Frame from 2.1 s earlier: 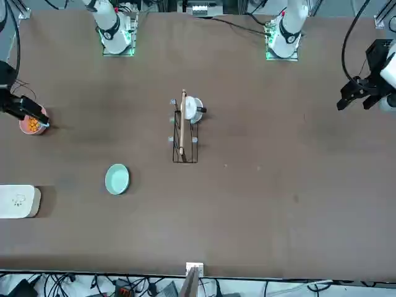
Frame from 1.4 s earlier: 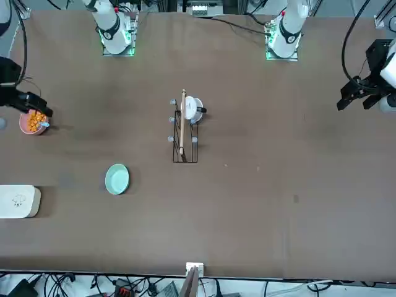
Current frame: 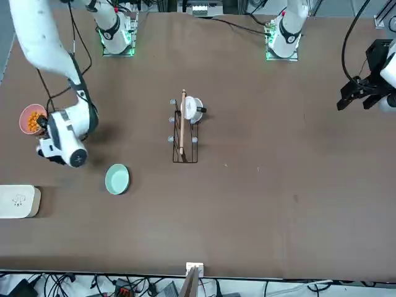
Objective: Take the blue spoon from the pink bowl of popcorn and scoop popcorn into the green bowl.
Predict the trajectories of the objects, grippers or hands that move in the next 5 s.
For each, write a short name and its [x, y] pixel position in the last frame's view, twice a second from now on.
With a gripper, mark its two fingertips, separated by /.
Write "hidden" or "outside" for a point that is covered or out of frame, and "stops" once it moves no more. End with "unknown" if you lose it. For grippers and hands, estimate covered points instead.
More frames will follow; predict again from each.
blue spoon: [43, 124] [43, 124] [43, 124] [42, 124] [42, 124] [41, 123] [37, 122] [31, 121] [35, 132] [49, 148] [80, 163]
orange popcorn piece: [34, 123] [34, 123] [34, 123] [34, 123] [34, 123] [33, 123] [30, 122] [26, 121] [30, 133] [44, 149] [75, 166]
left gripper: [38, 122]/[41, 117] [38, 120]/[40, 116] [37, 119]/[39, 116] [38, 120]/[41, 117] [41, 122]/[43, 119] [40, 122]/[42, 119] [36, 120]/[38, 117] [32, 118]/[34, 116] [36, 129]/[38, 127] [50, 144]/[52, 141] [82, 156]/[83, 153]

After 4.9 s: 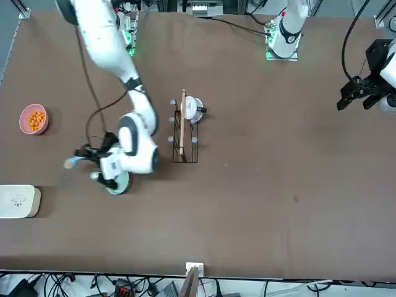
blue spoon: [73, 161] [103, 168] [113, 168] hidden hidden hidden [49, 131] hidden hidden hidden hidden
orange popcorn piece: [67, 163] [97, 172] [110, 171] hidden [113, 176] hidden [113, 176] stops
left gripper: [75, 155]/[76, 152] [104, 160]/[105, 157] [112, 160]/[114, 158] [110, 154]/[112, 153] [99, 148]/[101, 147] [66, 136]/[68, 134] [34, 125]/[36, 123] [16, 115]/[18, 112] [18, 112]/[21, 109] [22, 115]/[25, 110] [44, 134]/[48, 129]

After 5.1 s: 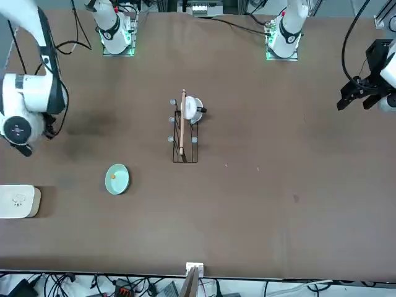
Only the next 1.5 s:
left gripper: [49, 139]/[54, 134] [58, 135]/[61, 131] [66, 132]/[69, 127] [70, 130]/[72, 125]

